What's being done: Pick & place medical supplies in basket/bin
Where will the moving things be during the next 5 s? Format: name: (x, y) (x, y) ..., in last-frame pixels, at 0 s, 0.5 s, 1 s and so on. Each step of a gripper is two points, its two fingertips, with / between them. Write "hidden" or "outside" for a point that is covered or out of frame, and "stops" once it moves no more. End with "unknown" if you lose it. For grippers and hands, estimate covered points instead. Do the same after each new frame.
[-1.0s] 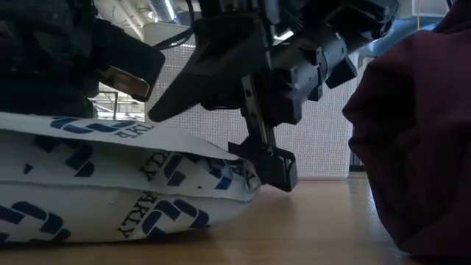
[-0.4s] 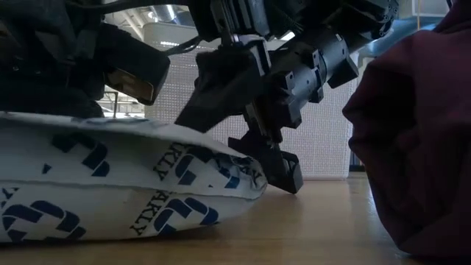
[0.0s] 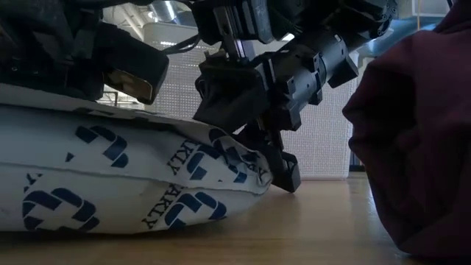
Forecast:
white packet with blue logos: (116, 168) (121, 165) (147, 15) hidden hidden (210, 21) (209, 65) hidden hidden hidden hidden
robot's left gripper: (58, 203)/(58, 203) (50, 161)/(50, 161) outside outside outside outside outside outside outside outside outside
robot's right gripper: (171, 161)/(187, 184) (175, 154)/(190, 176) (148, 16)/(154, 51) outside outside (237, 17)/(238, 17) (226, 58)/(226, 58) (217, 99)/(217, 99) (217, 108)/(217, 108) (217, 93)/(217, 93) (214, 106)/(214, 106)

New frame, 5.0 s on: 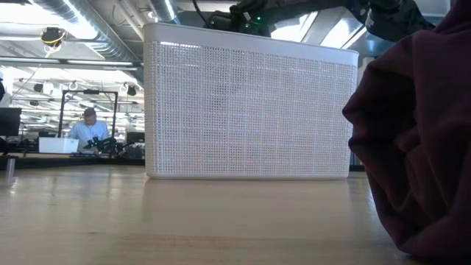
robot's left gripper: outside outside outside outside (105, 7)/(105, 7) (98, 14)/(98, 14) (106, 35)/(106, 34) (120, 44)/(120, 44) (121, 61)/(121, 61) stops
robot's right gripper: (214, 106)/(214, 106) (213, 105)/(211, 105) (225, 24)/(226, 33) outside outside outside outside outside (394, 6)/(379, 25) (383, 45)/(372, 58) (383, 45)/(372, 58)

